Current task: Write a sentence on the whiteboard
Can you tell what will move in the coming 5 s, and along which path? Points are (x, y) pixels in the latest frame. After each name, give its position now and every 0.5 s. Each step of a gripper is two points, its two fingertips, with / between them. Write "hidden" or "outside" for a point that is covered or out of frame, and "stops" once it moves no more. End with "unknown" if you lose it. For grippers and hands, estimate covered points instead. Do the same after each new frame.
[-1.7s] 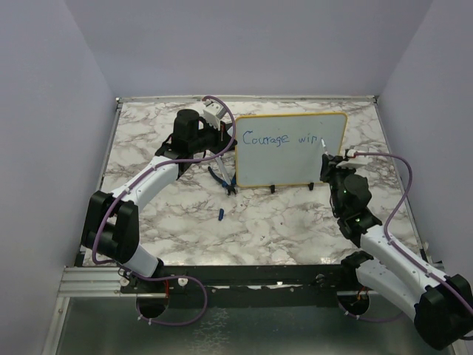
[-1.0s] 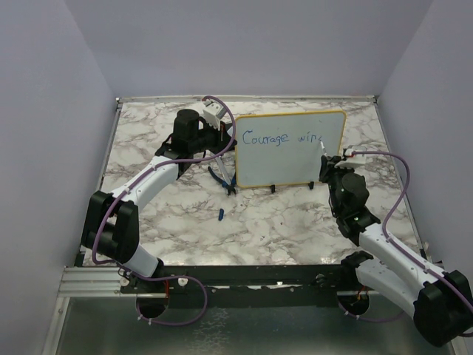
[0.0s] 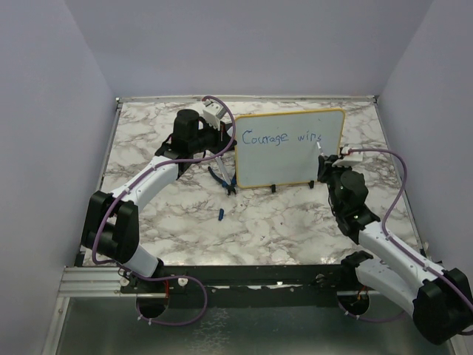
white marker pen: (322, 155) (319, 155) (311, 159) (282, 173) (265, 179) (263, 176) (262, 173) (261, 168) stops
robot's right gripper: (322, 156)/(323, 156) (323, 155)/(324, 155) (314, 159)/(315, 159) (289, 171)/(290, 171) (262, 180)/(263, 180) (263, 178)/(264, 177) (263, 173)/(264, 173) stops

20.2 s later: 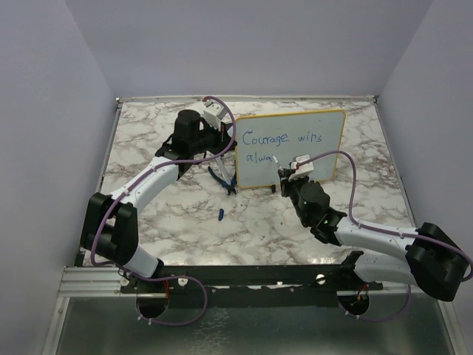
white marker pen: (280, 167) (282, 168) (284, 168) (285, 168) (284, 167) (282, 167) (279, 173) (281, 174) (288, 168) (291, 165) (289, 164)
robot's right gripper: (281, 169)/(282, 169) (281, 169)/(282, 168) (284, 172)/(285, 172) (286, 170)/(287, 170) (286, 167)/(287, 167) (284, 168)/(286, 167) (279, 177)/(280, 177) (283, 175)/(284, 175) (290, 170)/(292, 170) (292, 167)/(293, 166) (290, 166)/(291, 166)

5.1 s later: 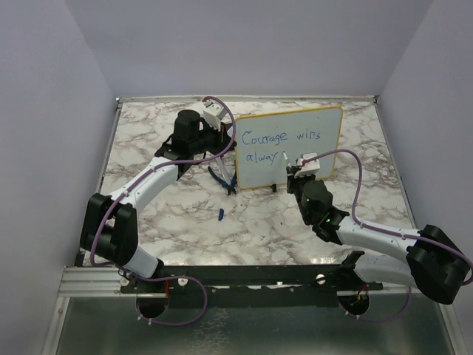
white marker pen: (289, 164) (285, 166) (287, 168) (289, 169) (286, 171) (288, 170) (293, 172) (292, 173) (296, 173) (299, 174) (296, 178)
robot's left gripper: (236, 143)/(236, 143) (236, 143)/(236, 143) (236, 143)/(236, 143) (236, 143)/(236, 143) (236, 143)/(236, 143) (236, 143)/(236, 143) (236, 143)/(236, 143) (236, 143)/(236, 143) (236, 143)/(236, 143) (235, 142)/(238, 144) (218, 140)/(235, 148)
robot's right gripper: (289, 166)/(290, 166) (286, 167)/(287, 167) (289, 169)/(290, 169) (290, 171)/(291, 171) (285, 172)/(287, 172) (290, 171)/(291, 171) (295, 174)/(296, 174) (293, 175)/(295, 175) (294, 174)/(295, 174) (300, 176)/(302, 176) (294, 178)/(295, 177)

